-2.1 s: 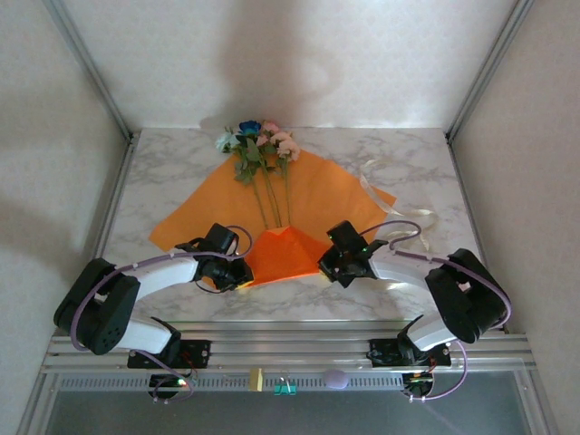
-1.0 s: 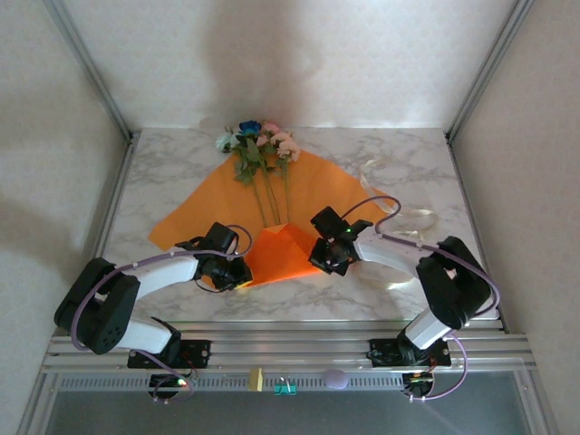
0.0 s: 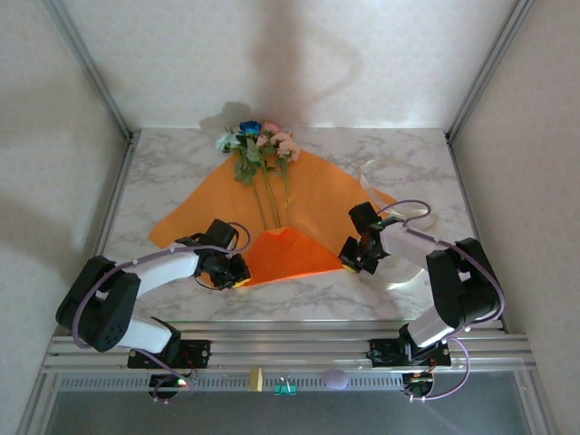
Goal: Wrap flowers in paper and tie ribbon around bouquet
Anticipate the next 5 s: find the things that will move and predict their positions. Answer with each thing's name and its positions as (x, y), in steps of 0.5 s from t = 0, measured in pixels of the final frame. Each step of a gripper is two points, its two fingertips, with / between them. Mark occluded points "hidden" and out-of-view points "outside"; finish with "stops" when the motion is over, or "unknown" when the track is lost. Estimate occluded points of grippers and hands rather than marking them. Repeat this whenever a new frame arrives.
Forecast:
robot's left gripper: (244, 280)/(247, 278) (309, 279)/(314, 278) (291, 280)/(296, 279) (248, 282)/(253, 280) (215, 289)/(219, 285) (152, 236)/(161, 220) (162, 240)/(171, 228) (153, 244)/(164, 227) (179, 268)/(187, 247) (184, 277)/(190, 259) (198, 239)/(201, 231)
robot's right gripper: (348, 267)/(348, 267) (348, 267)/(348, 268) (348, 267)/(348, 268) (348, 267)/(348, 268) (348, 267)/(348, 267) (323, 233)/(330, 235) (286, 261)/(289, 262) stops

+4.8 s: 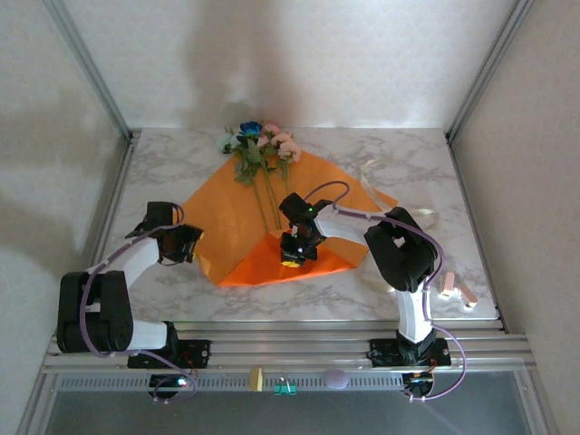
orange wrapping paper: (276, 218) (280, 217) (283, 217) (290, 216) (298, 215) (301, 215) stops
robot's left gripper: (195, 250)/(200, 237) (202, 233)/(205, 227) (212, 230)/(217, 225) (214, 223)/(218, 218) (257, 211)/(261, 207) (268, 208)/(270, 206) (273, 209)/(277, 205) (257, 253)/(262, 249) (270, 259)/(273, 257) (269, 252)/(279, 244) (262, 251)/(266, 247)
robot's right gripper: (286, 264)/(288, 265) (286, 264)/(288, 265) (282, 262)/(286, 263) (259, 270)/(261, 270) (258, 273)/(259, 274) (271, 262)/(276, 264) (285, 258)/(292, 261) (291, 261)/(292, 261) (294, 269)/(295, 269) (276, 276)/(277, 276) (278, 277)/(278, 277)

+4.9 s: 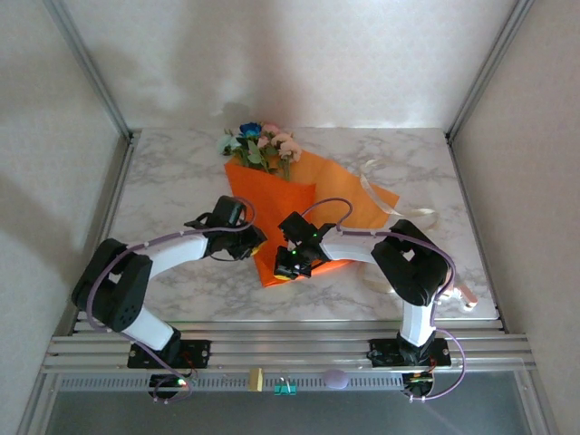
robot's left gripper: (260, 246)/(265, 241) (260, 247)/(262, 244) (255, 224)/(257, 222) (246, 233)/(251, 226) (257, 231)/(265, 223) (256, 259)/(264, 251) (253, 269)/(260, 263) (253, 265)/(258, 260) (245, 275)/(253, 268) (243, 274)/(252, 268) (247, 255)/(251, 253)
robot's right gripper: (277, 276)/(278, 277) (278, 277)/(278, 277) (274, 272)/(275, 272) (271, 257)/(277, 258) (276, 247)/(283, 250) (273, 241)/(280, 246) (282, 255)/(286, 257) (269, 269)/(269, 269) stops

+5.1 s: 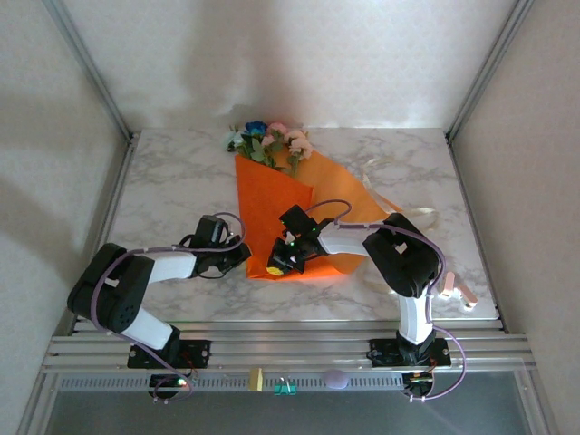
robot's left gripper: (249, 254)/(249, 254) (249, 248)/(254, 244) (250, 235)/(257, 230) (249, 219)/(255, 215) (248, 205)/(252, 202) (245, 188)/(245, 187) (245, 176)/(245, 176) (247, 167)/(247, 167) (246, 162)/(246, 161) (244, 155)/(245, 155) (215, 175)/(222, 163)
robot's right gripper: (270, 271)/(271, 271) (270, 271)/(270, 271) (270, 271)/(271, 271) (270, 271)/(271, 271) (271, 271)/(271, 271) (270, 270)/(271, 270) (270, 268)/(271, 269) (270, 267)/(270, 267) (270, 267)/(270, 267) (270, 267)/(270, 267) (276, 251)/(287, 257)

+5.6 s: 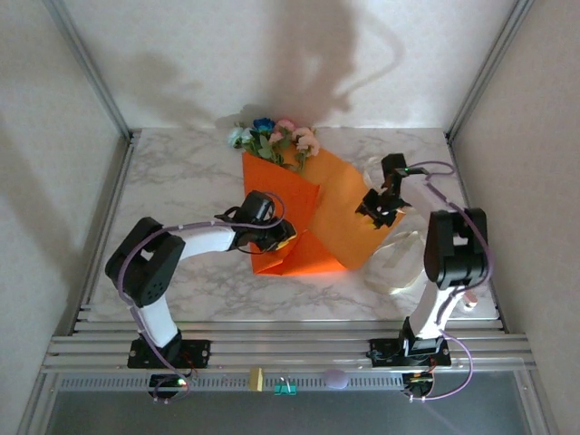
orange wrapping paper: (312, 212) (299, 221) (288, 228) (288, 229) (289, 229) (288, 229) (281, 224) (274, 219) (279, 218) stops
bunch of artificial flowers: (277, 166) (269, 171) stops
robot's left gripper: (288, 240)/(294, 235) (263, 254)/(270, 248) (247, 258)/(254, 251) (270, 252)/(277, 248) (273, 255)/(279, 251) (274, 255)/(280, 251) (275, 253)/(281, 250) (273, 245)/(278, 241) (277, 251)/(282, 248) (263, 222)/(270, 216) (256, 272)/(260, 269)
robot's right gripper: (359, 217)/(366, 224) (321, 246)/(328, 249) (337, 232)/(347, 239) (366, 231)/(378, 238) (371, 236)/(385, 244) (368, 238)/(371, 240) (339, 197)/(340, 198) (322, 197)/(323, 197) (335, 189)/(335, 189) (339, 195)/(339, 196) (340, 198)/(340, 198)

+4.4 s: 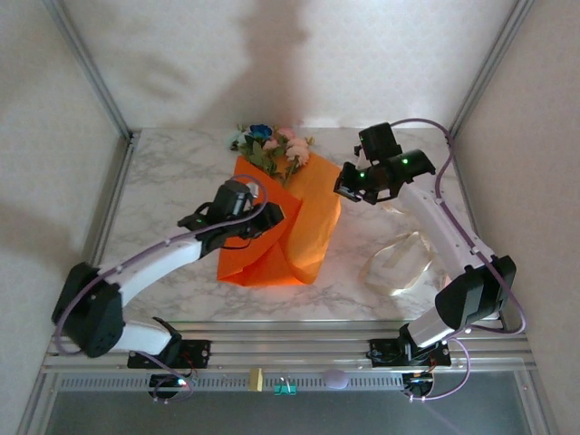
orange wrapping paper: (279, 219) (280, 220) (281, 221) (283, 219) (280, 219) (279, 219) (278, 219) (272, 216) (267, 214) stops
robot's left gripper: (273, 222)/(282, 216) (250, 270)/(254, 267) (266, 275)/(268, 274) (268, 260)/(272, 258) (270, 272)/(272, 270) (280, 274)/(283, 273) (257, 250)/(262, 246) (270, 281)/(274, 279) (264, 265)/(270, 262) (226, 258)/(235, 249) (233, 246)/(242, 236)
robot's right gripper: (337, 192)/(338, 192) (340, 197)/(340, 197) (339, 199)/(340, 199) (336, 197)/(336, 197) (334, 195)/(335, 195) (334, 195)/(334, 195) (331, 194)/(331, 194) (317, 181)/(318, 181) (269, 164)/(270, 164) (257, 163)/(258, 164) (241, 180)/(242, 182)

